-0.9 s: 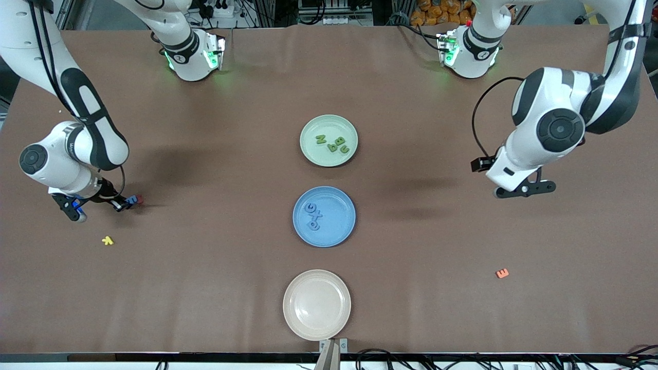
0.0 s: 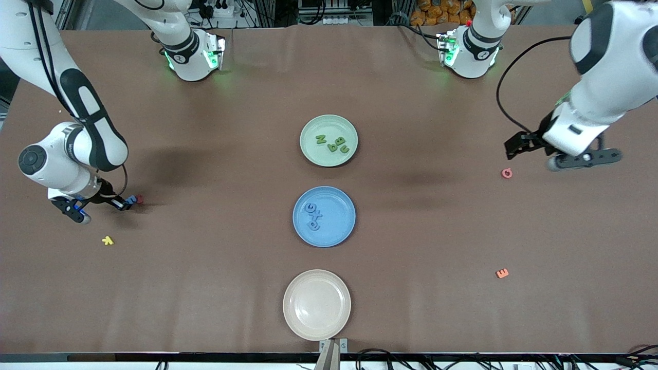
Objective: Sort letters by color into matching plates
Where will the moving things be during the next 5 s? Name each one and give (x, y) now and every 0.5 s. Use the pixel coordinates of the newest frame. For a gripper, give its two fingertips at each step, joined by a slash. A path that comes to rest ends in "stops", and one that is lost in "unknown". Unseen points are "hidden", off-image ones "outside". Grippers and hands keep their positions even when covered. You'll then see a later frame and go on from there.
small blue letter E: (132, 199) (115, 208) hidden hidden hidden hidden hidden hidden (326, 222) stops
robot's left gripper: (510, 157)/(545, 153) (549, 146)/(591, 142) (546, 135)/(588, 134) (550, 135)/(593, 137) (549, 135)/(593, 137) (545, 134)/(588, 136) (543, 133)/(586, 136) stops
robot's right gripper: (123, 203)/(128, 206) (107, 213)/(114, 215) (108, 228)/(115, 228) (152, 238)/(160, 239) (221, 234)/(228, 235) (274, 231)/(282, 232) (299, 225)/(307, 225) (307, 221)/(322, 222) (276, 234)/(303, 234) (214, 254)/(242, 253) (134, 264)/(165, 261)

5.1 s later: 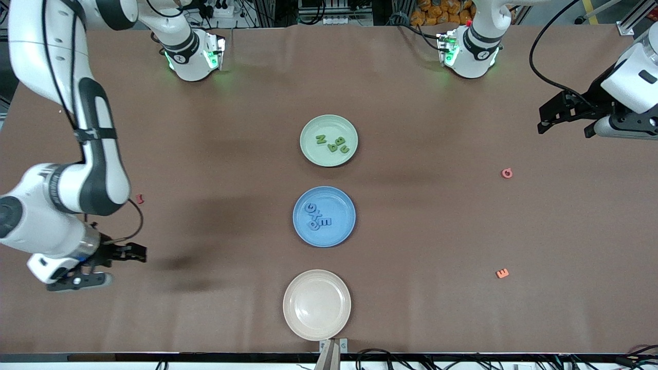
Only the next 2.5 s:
robot's right gripper: (113, 264)/(145, 259) (64, 232)/(100, 228) (29, 175)/(69, 169) (13, 141)/(58, 141) (43, 152)/(86, 155) (42, 152)/(85, 155)

